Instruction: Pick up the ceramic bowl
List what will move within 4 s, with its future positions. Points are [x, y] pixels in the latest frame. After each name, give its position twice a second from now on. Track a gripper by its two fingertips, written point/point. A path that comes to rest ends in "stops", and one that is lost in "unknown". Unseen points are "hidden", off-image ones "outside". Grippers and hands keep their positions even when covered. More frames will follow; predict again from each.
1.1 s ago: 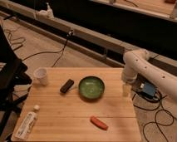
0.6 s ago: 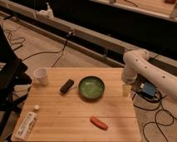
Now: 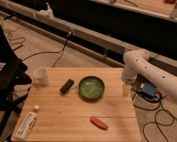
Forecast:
green ceramic bowl: [92, 88] [92, 88] [92, 88] [92, 88] [92, 88] [92, 88] [92, 88] [92, 90] [95, 83]
robot's right gripper: [125, 96]/[122, 81] [125, 96]/[122, 81] [125, 96]/[122, 81] [123, 96]/[120, 80] [112, 98]/[107, 82] [104, 104]/[97, 89] [100, 107]/[94, 96] [97, 101]/[96, 99] [102, 89]/[102, 88]

